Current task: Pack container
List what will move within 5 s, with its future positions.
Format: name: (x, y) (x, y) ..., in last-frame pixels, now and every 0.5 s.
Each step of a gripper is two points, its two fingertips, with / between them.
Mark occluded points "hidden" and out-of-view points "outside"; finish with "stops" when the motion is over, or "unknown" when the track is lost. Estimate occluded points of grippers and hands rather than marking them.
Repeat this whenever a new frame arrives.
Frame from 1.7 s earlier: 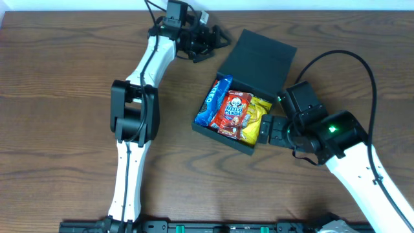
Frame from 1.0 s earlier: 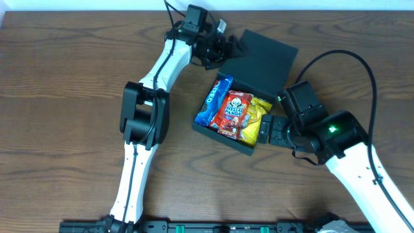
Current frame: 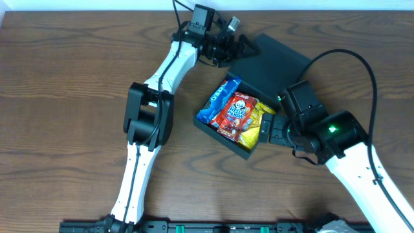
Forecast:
dark green lidded box: (252, 95) (260, 89) (264, 85) (263, 85) (263, 85) (247, 105) (241, 114) stops
robot's left gripper: (242, 60)/(258, 53) (252, 54)/(263, 49) (260, 40)/(263, 37) (257, 40)/(260, 31) (260, 32)/(262, 27) (263, 35)/(262, 32) (249, 27)/(248, 24) outside outside (172, 7)/(204, 3) (151, 18)/(186, 22)
robot's right gripper: (263, 129)/(298, 136) (266, 128)/(301, 135) (259, 120)/(294, 126) (271, 100)/(310, 105) (286, 110)/(327, 117) (294, 109)/(336, 118) (295, 111)/(337, 121) (292, 105)/(334, 115) (288, 104)/(329, 113) (284, 108)/(325, 115) (266, 119)/(303, 125)

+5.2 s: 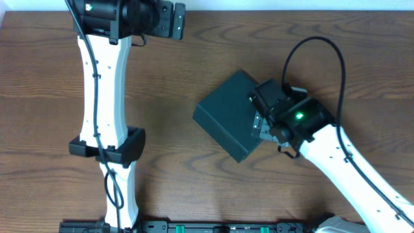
dark green lidded box: (240, 115) (240, 115) (240, 115) (240, 115) (240, 115) (242, 112) (242, 112) (242, 111) (243, 110) (244, 108) (246, 105)
robot's left gripper: (145, 21)/(182, 26) (144, 64)/(175, 71) (161, 67)/(189, 73) (167, 63)/(194, 69) (175, 62)/(202, 70) (177, 61)/(204, 69) (180, 62)/(206, 70) (174, 61)/(201, 69) stops
robot's right gripper: (265, 126)/(301, 134) (235, 159)/(270, 165) (234, 172)/(268, 178) (240, 170)/(272, 180) (244, 162)/(275, 174) (249, 159)/(279, 172) (266, 158)/(296, 172) (246, 169)/(278, 183) (242, 156)/(272, 169) (249, 153)/(279, 166) (267, 149)/(295, 164)

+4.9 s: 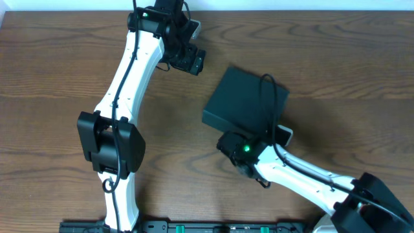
dark green lidded box: (246, 106) (247, 101) (247, 101) (247, 101) (247, 101) (247, 101) (247, 101) (247, 101) (248, 99) stops
robot's right gripper: (264, 151)/(292, 165) (285, 139)/(311, 158) (289, 132)/(314, 152) (296, 142)/(324, 166) (269, 142)/(296, 160) (275, 140)/(302, 158) (284, 136)/(310, 155) (269, 136)/(295, 154) (271, 134)/(297, 150) (276, 129)/(303, 146) (273, 126)/(301, 141)

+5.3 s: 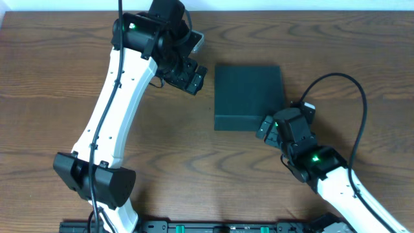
robot's left gripper: (170, 73)/(200, 87) (170, 73)/(200, 87) (170, 73)/(200, 87) (172, 81)/(201, 94) (168, 110)/(200, 129) (170, 138)/(198, 150) (183, 133)/(209, 146) (191, 123)/(217, 138) (193, 117)/(218, 131) (194, 116)/(219, 129) (196, 100)/(223, 115)
robot's right gripper: (264, 121)/(293, 132) (261, 115)/(289, 126) (261, 115)/(290, 125) (260, 114)/(289, 125) (261, 113)/(290, 123) (254, 109)/(282, 118) (244, 109)/(273, 116) stops

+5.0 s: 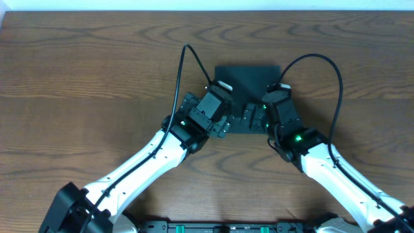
robot's left gripper: (196, 100)/(223, 115) (195, 100)/(222, 113) (198, 100)/(224, 114) (198, 100)/(224, 114) (198, 100)/(225, 114) (199, 100)/(225, 114) (199, 100)/(225, 114) (197, 100)/(223, 113) (172, 93)/(204, 108) (123, 132)/(161, 147) (114, 153)/(152, 167)
robot's right gripper: (244, 108)/(273, 114) (245, 108)/(274, 114) (245, 109)/(274, 115) (246, 138)/(277, 139) (245, 142)/(276, 144) (248, 133)/(278, 136) (247, 129)/(277, 132) (246, 126)/(276, 129) (264, 126)/(298, 128) (303, 154)/(341, 159) (312, 172)/(349, 180)

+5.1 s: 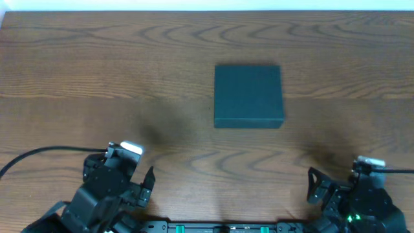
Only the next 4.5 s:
robot's left gripper: (113, 154)/(151, 168) (95, 172)/(134, 186) (125, 158)/(160, 172) (119, 157)/(155, 166) (123, 162)/(156, 169) (123, 162)/(157, 169) (123, 162)/(157, 169) (123, 162)/(157, 169) (108, 164)/(142, 164) (94, 171)/(128, 164)
robot's right gripper: (310, 169)/(347, 175) (303, 178)/(342, 168) (291, 181)/(327, 161) (279, 169)/(313, 153) (277, 176)/(307, 159) (278, 177)/(308, 160) (302, 169)/(337, 164) (309, 166)/(345, 165) stops

